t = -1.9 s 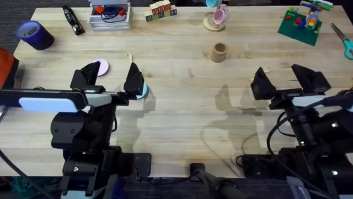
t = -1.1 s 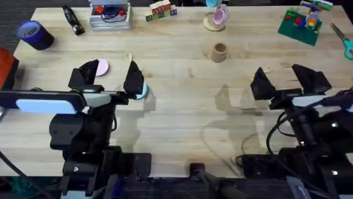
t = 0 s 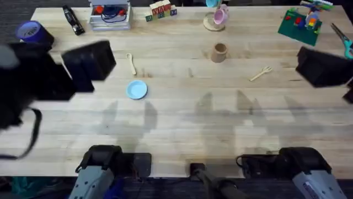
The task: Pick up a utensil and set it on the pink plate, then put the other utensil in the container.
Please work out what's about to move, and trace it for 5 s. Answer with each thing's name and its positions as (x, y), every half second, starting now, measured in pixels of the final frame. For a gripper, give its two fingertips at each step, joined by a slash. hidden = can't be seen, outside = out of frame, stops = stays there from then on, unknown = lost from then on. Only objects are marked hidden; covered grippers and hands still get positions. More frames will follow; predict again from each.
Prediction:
robot's left gripper: (49, 45)/(99, 44) (56, 34)/(103, 28) (68, 36)/(111, 31) (94, 45)/(127, 39) (113, 52)/(138, 46) (120, 59)/(142, 53) (121, 63)/(143, 56) (122, 64)/(143, 57) (122, 65)/(143, 58) (134, 62)/(134, 62) (132, 66)/(132, 66)
robot's right gripper: (305, 48)/(352, 44) (306, 43)/(352, 41) (302, 46)/(346, 44) (303, 42)/(349, 39) (304, 39)/(350, 37) stops

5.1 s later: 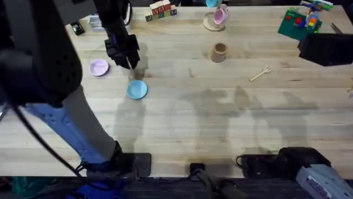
wooden spoon: (130, 66) (110, 66) (100, 64) (97, 66) (97, 68) (99, 68) (101, 70) stops
robot's left gripper: (131, 67)/(131, 67) (111, 64)/(111, 64) (100, 60)/(100, 60) (97, 58)/(97, 58) (97, 63)/(97, 63) (98, 63)/(98, 63) (100, 66)/(101, 66) (98, 67)/(103, 66) (98, 67)/(104, 65) (92, 60)/(101, 58) (87, 56)/(104, 51)

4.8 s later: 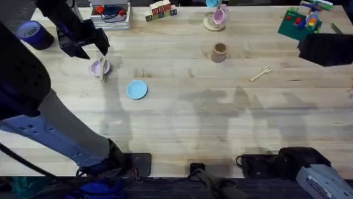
robot's left gripper: (90, 56)/(102, 53) (86, 57)/(105, 51) (84, 34)/(110, 31) (122, 28)/(153, 33) (127, 29)/(155, 38) (131, 25)/(152, 42) (128, 24)/(144, 47) stops
robot's right gripper: (304, 40)/(350, 37) (304, 40)/(350, 37) (304, 40)/(350, 37) (304, 40)/(350, 37) (304, 40)/(350, 37) (300, 52)/(342, 53) (305, 53)/(344, 64) (297, 60)/(325, 84) (272, 62)/(294, 82) (256, 62)/(273, 80) (255, 65)/(271, 83)

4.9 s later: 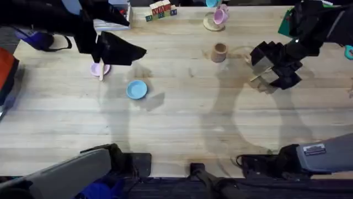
wooden fork: (261, 73) (261, 73) (262, 73) (262, 73) (280, 40) (294, 29) (306, 22) (304, 27) (268, 12) (242, 16) (226, 21)
robot's right gripper: (255, 65)/(271, 83) (256, 63)/(272, 81) (254, 66)/(271, 83) (265, 72)/(265, 72) (282, 39)/(282, 39) (289, 24)/(290, 24) (315, 10)/(315, 10) (313, 24)/(313, 24) outside (229, 10)/(229, 10) (229, 22)/(229, 22)

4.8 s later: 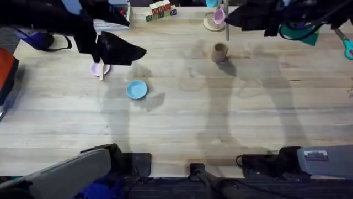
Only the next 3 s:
wooden fork: (227, 19) (225, 24) (222, 28) (220, 33) (219, 39) (218, 43) (217, 44)
robot's right gripper: (226, 16)/(226, 16) (227, 21)/(227, 21) (223, 28)/(223, 28) (221, 32)/(221, 32) (220, 37)/(220, 37) (219, 44)/(220, 34) (218, 49)/(221, 30)

